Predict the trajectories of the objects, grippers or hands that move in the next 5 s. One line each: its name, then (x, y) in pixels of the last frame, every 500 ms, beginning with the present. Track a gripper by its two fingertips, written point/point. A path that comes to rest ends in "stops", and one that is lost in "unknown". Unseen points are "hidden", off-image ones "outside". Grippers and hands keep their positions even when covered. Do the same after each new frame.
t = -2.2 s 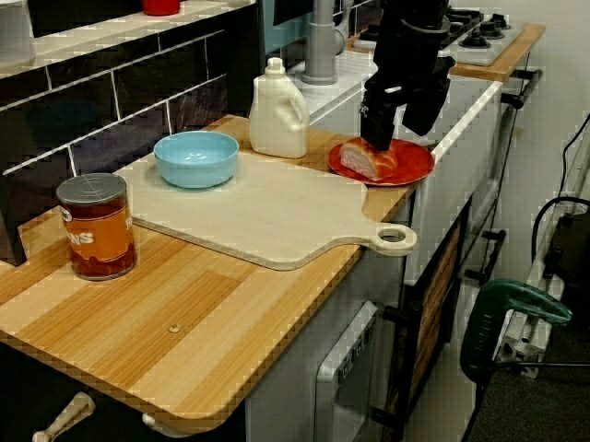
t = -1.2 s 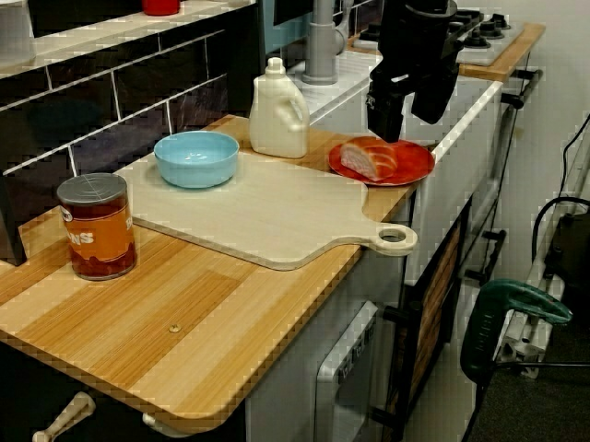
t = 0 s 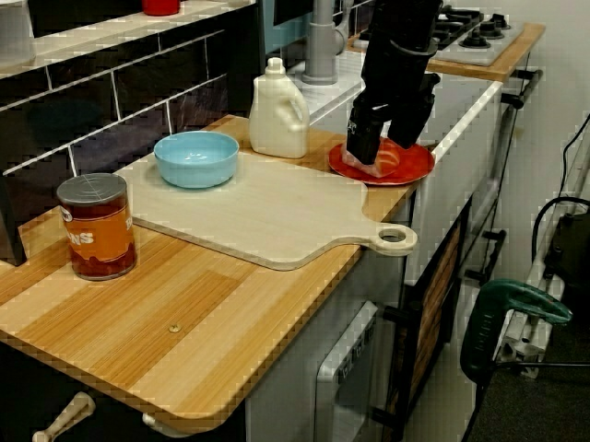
salmon sushi toy: (371, 157) (369, 157) (368, 156) (355, 151) (333, 142) (311, 134) (299, 151) (288, 173) (282, 187) stops
black robot gripper: (364, 162)/(401, 146) (363, 164)/(398, 147) (362, 165)/(394, 149) (348, 161)/(379, 146) (326, 154)/(357, 138) (304, 146)/(335, 130) (287, 157)/(319, 140) (271, 172)/(305, 154) (255, 176)/(292, 155) (241, 161)/(280, 137) (227, 146)/(267, 120)

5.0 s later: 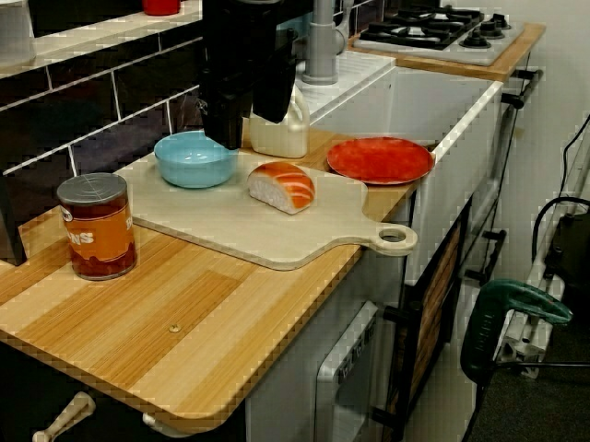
salmon sushi toy: (281, 187) (281, 187) (281, 187) (281, 187) (281, 187) (281, 187) (281, 187) (289, 192) (295, 195) (298, 195) (301, 196)
light blue bowl: (196, 159) (196, 159) (196, 159) (196, 159) (196, 159) (210, 158) (224, 157) (228, 162) (222, 165) (201, 163) (181, 161)
black robot gripper: (227, 146)/(267, 120) (217, 155)/(252, 126) (207, 165)/(239, 136) (198, 174)/(227, 146) (188, 184)/(214, 156) (198, 185)/(216, 164) (208, 185)/(218, 172) (212, 192)/(222, 177) (207, 196)/(216, 180) (186, 196)/(196, 179) (165, 195)/(175, 179)

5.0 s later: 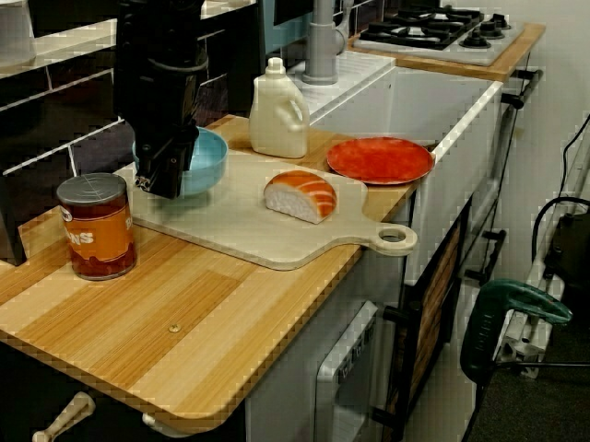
light blue bowl: (181, 161) (189, 171) (197, 181) (206, 190) (209, 191) stops
black robot gripper: (165, 195)/(175, 179) (172, 204)/(183, 186) (178, 212)/(190, 194) (185, 221)/(198, 202) (191, 211)/(210, 184) (197, 195)/(223, 161) (209, 182)/(242, 143) (232, 172)/(268, 135) (255, 162)/(295, 127) (276, 167)/(316, 134) (295, 182)/(335, 152)

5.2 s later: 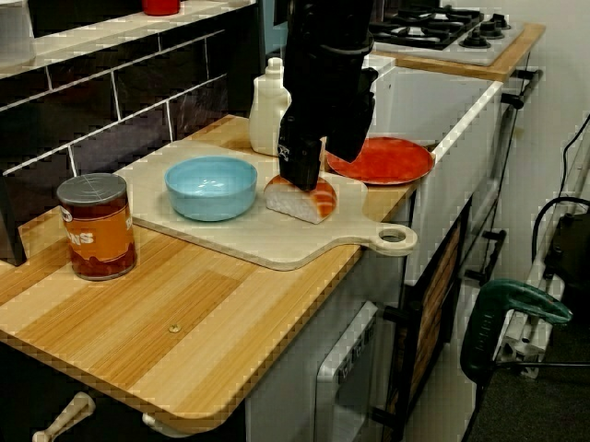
salmon sushi toy: (301, 196) (301, 196) (301, 196) (301, 196) (301, 187) (301, 175) (288, 144) (246, 122) (214, 129) (206, 141) (215, 155)
black robot gripper: (302, 188)/(342, 159) (299, 188)/(339, 160) (294, 192)/(331, 166) (284, 202)/(319, 179) (282, 195)/(315, 172) (282, 184)/(313, 161) (269, 152)/(298, 129) (227, 129)/(257, 107) (195, 137)/(224, 114) (186, 149)/(214, 126) (194, 163)/(223, 138)

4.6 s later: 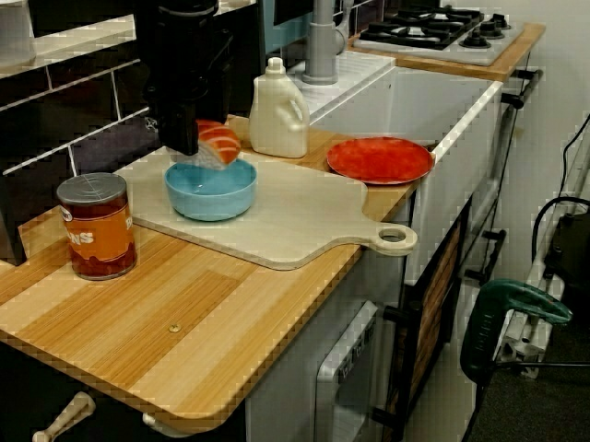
salmon sushi toy: (205, 144) (217, 157) (216, 168) (213, 177) (210, 182) stops
black robot gripper: (184, 152)/(212, 128) (197, 166)/(226, 141) (201, 166)/(232, 137) (203, 163)/(236, 129) (195, 164)/(231, 127) (172, 173)/(214, 134) (149, 181)/(198, 141) (128, 204)/(180, 162) (121, 228)/(178, 188) (116, 238)/(171, 208) (109, 239)/(159, 227)

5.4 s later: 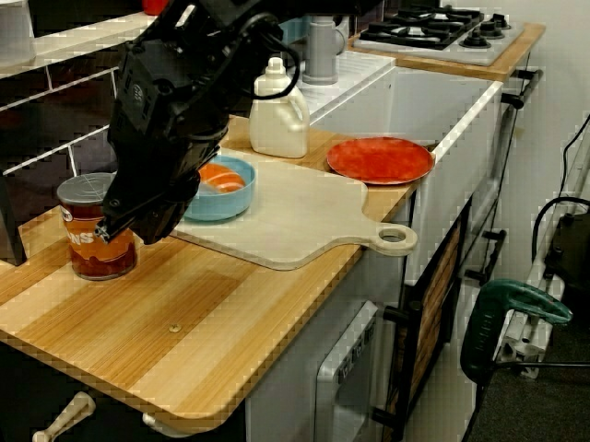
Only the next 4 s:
can with orange label: (98, 227) (96, 226) (95, 226) (92, 225) (81, 225) (70, 224) (59, 223) stops
black robot gripper: (104, 240)/(150, 241) (105, 235)/(150, 238) (105, 230)/(149, 234) (104, 227)/(147, 232) (96, 229)/(140, 234) (88, 230)/(133, 236) (80, 232)/(126, 239) (129, 237)/(175, 205) (147, 218)/(196, 179)

